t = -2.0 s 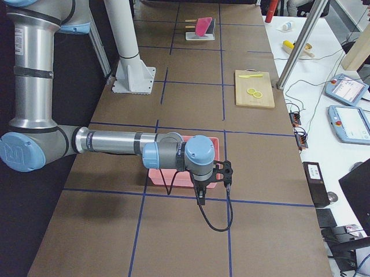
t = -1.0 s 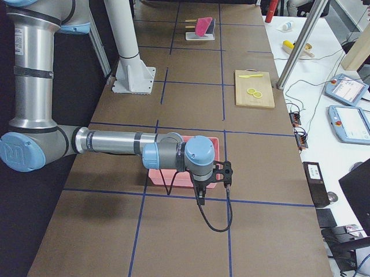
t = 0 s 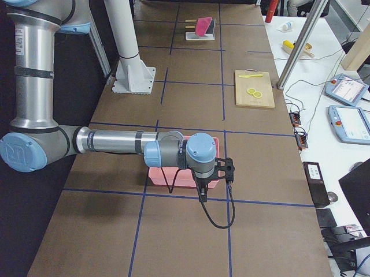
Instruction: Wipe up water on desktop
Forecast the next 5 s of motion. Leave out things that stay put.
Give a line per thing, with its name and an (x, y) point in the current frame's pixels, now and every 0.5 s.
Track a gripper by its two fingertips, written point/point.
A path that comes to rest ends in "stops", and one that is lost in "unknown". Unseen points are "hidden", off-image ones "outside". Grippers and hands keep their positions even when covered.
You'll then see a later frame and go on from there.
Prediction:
robot's left gripper: outside outside/(208, 2) (207, 12)/(208, 14) (207, 18)/(208, 20) stops
robot's right gripper: (204, 175)/(204, 197) (204, 174)/(204, 195) (205, 168)/(206, 190) stops

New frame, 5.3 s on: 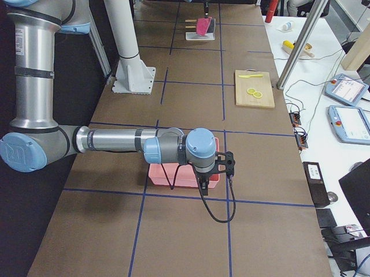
pink and grey cloth: (205, 26) (205, 24) (205, 22) (206, 12) (208, 16) (210, 21) (212, 26) (212, 36) (211, 46) (204, 54) (198, 61)
robot's left gripper: (206, 19)/(207, 19) (206, 19)/(206, 19) (207, 13)/(207, 13) (209, 3)/(209, 3) outside outside (215, 15)/(215, 15) (218, 24)/(218, 24) (212, 35)/(212, 35) (204, 44)/(204, 44) (198, 50)/(199, 50)
robot's right gripper: (205, 169)/(205, 190) (205, 169)/(205, 190) (204, 169)/(205, 190) (206, 167)/(207, 188) (208, 157)/(212, 177) (215, 127)/(218, 146) (218, 91)/(220, 108) (208, 68)/(214, 82) (196, 61)/(204, 72) (192, 62)/(200, 72) (190, 62)/(198, 72)

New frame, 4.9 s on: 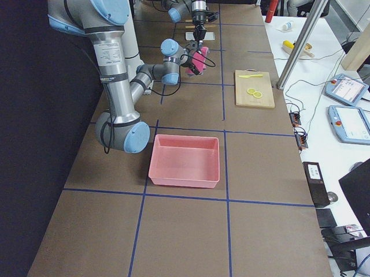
pink and grey cloth: (198, 61) (198, 62) (197, 64) (197, 64) (196, 69) (195, 75) (191, 83) (187, 89) (184, 95) (191, 104) (200, 112)
robot's left gripper: (199, 50)/(199, 50) (197, 52)/(197, 52) (197, 53)/(197, 53) (197, 53)/(198, 53) (197, 51)/(201, 49) (208, 32)/(214, 30) (213, 14)/(219, 11) outside outside outside outside
robot's right gripper: (190, 62)/(199, 72) (190, 62)/(198, 72) (194, 66)/(196, 69) (194, 67)/(195, 67) (195, 66)/(195, 66) (196, 66)/(196, 66) (192, 72)/(192, 73) (189, 80)/(189, 80) (185, 88)/(185, 88) (187, 93)/(187, 94) (200, 108)/(200, 108)

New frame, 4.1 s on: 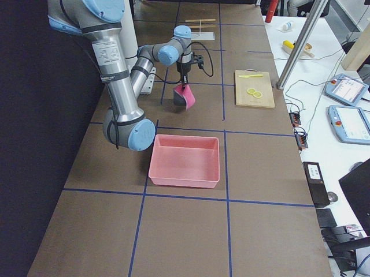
pink and grey cloth: (184, 96) (193, 105) (202, 114) (209, 120) (208, 119) (198, 111) (189, 103) (185, 99) (198, 110) (203, 113) (195, 105)
robot's right gripper: (184, 89)/(184, 89) (188, 95)/(188, 96) (203, 111)/(203, 111) (218, 127)/(218, 127) (212, 118)/(212, 118) (196, 103)/(196, 104) (182, 94)/(182, 94) (189, 100)/(189, 100) (205, 115)/(205, 115) (210, 119)/(210, 119) (201, 111)/(201, 112)

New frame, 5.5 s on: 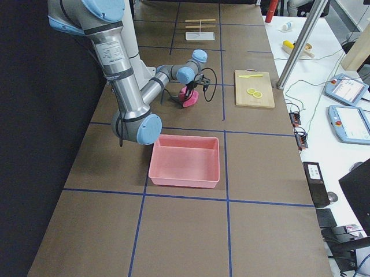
pink and grey cloth: (187, 98) (199, 90) (206, 92) (201, 113) (198, 133) (194, 152) (193, 164) stops
robot's right gripper: (187, 99)/(187, 99) (189, 87)/(189, 87) (208, 76)/(208, 77) (208, 95)/(208, 95) (191, 129)/(191, 129) (190, 132)/(190, 136) (194, 138)/(195, 155) (196, 171)/(200, 191) (199, 180)/(204, 201) (199, 176)/(200, 198) (196, 176)/(196, 197)

